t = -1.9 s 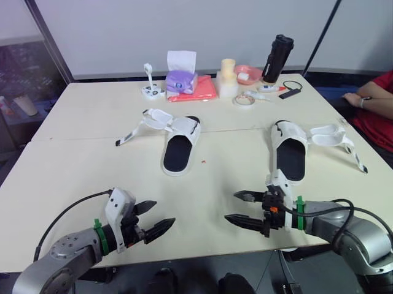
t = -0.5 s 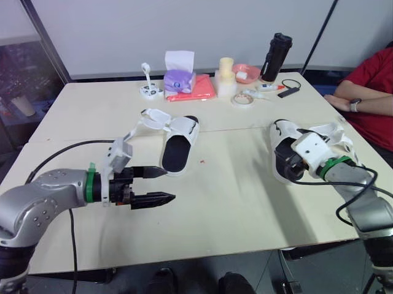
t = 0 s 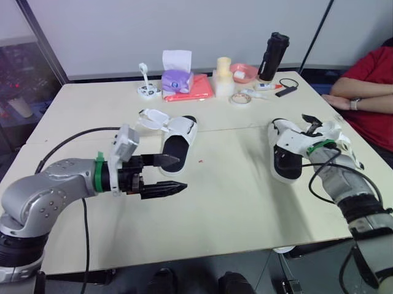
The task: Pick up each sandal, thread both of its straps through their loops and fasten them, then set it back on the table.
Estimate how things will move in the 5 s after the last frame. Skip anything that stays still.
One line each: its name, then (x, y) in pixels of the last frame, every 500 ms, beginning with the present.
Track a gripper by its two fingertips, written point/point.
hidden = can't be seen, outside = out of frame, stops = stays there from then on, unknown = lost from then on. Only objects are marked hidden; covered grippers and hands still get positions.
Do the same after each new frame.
white sandal with black insole: (290, 147) (287, 144) (267, 152) (255, 168) (245, 182) (242, 185) stops
left gripper: (180, 160)/(188, 186) (176, 162)/(187, 184) (175, 161)/(186, 181) (174, 163)/(186, 183) (177, 166)/(188, 186) (184, 171)/(192, 194) (198, 182)/(199, 194) (206, 191)/(204, 194) (209, 194)/(207, 198) (212, 198)/(209, 201) (213, 198)/(211, 202)
right gripper: (302, 115)/(286, 138) (289, 126)/(287, 135) (256, 136)/(258, 144) (243, 160)/(246, 166) (230, 175)/(234, 180) (244, 168)/(246, 181) (266, 143)/(263, 164) (266, 127)/(262, 146) (252, 121)/(250, 134) (237, 115)/(238, 122) (233, 143)/(236, 147)

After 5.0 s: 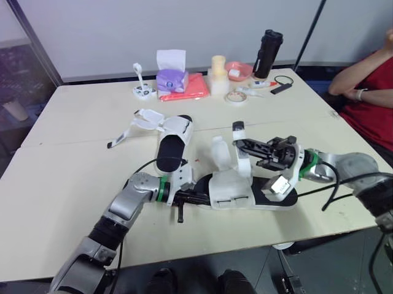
white sandal with black insole: (242, 186) (243, 188) (243, 190) (249, 192) (251, 192) (251, 193) (252, 192) stops
left gripper: (213, 198)/(211, 202) (214, 198)/(212, 202) (215, 201)/(212, 204) (216, 203)/(213, 205) (220, 200)/(218, 203) (221, 198)/(219, 202) (224, 202)/(222, 205) stops
right gripper: (233, 143)/(236, 147) (243, 194)/(238, 198) (281, 156)/(268, 176) (257, 178)/(252, 187) (261, 223)/(257, 235) (254, 230)/(251, 241) (240, 230)/(238, 234) (247, 197)/(245, 199) (252, 182)/(250, 184) (253, 186)/(252, 188) (251, 182)/(249, 184)

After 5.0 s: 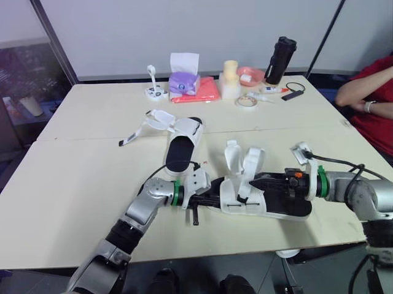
right gripper: (251, 181)/(249, 183) (239, 191)/(237, 193) (243, 178)/(241, 179) (252, 180)/(250, 181) (251, 183)/(249, 184) (251, 185)/(249, 187) (252, 188)/(250, 190) (253, 191)/(251, 193) (256, 191)/(254, 195) (260, 187)/(257, 194) (264, 183)/(261, 194)

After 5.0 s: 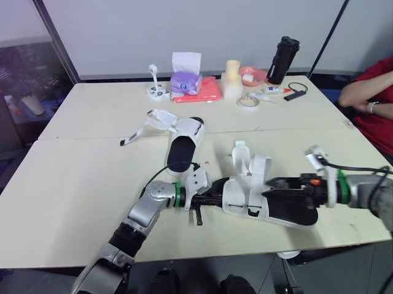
right gripper: (265, 183)/(261, 194) (262, 197)/(257, 207) (260, 211)/(253, 221) (254, 211)/(250, 215) (256, 230)/(253, 234) (260, 266)/(258, 271) (255, 219)/(252, 224) (249, 164)/(246, 167) (252, 151)/(250, 156) stops

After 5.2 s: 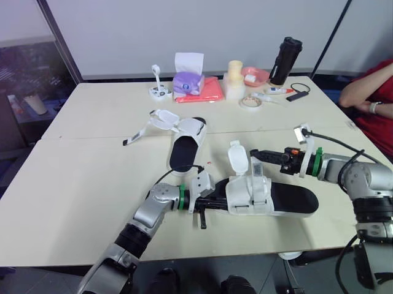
right gripper: (252, 151)/(250, 154) (252, 170)/(251, 173) (264, 157)/(252, 165) (249, 152)/(243, 159) (234, 146)/(234, 152) (222, 141)/(226, 145) (222, 141)/(224, 143) (229, 148)/(227, 153) (261, 135)/(251, 150) (293, 122)/(276, 146) (264, 181)/(262, 202)

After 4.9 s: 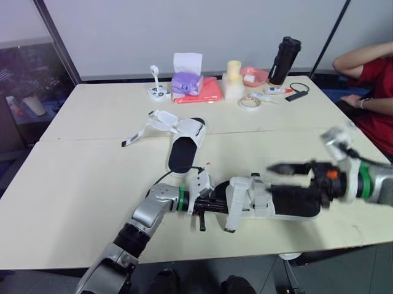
right gripper: (266, 168)/(265, 190) (252, 230)/(251, 251) (231, 223)/(225, 229) (236, 207)/(232, 211) (242, 191)/(239, 193) (244, 190)/(242, 191) (243, 192)/(240, 194) (240, 195)/(238, 197) (241, 193)/(238, 195) (243, 195)/(241, 196) (244, 198)/(242, 200)

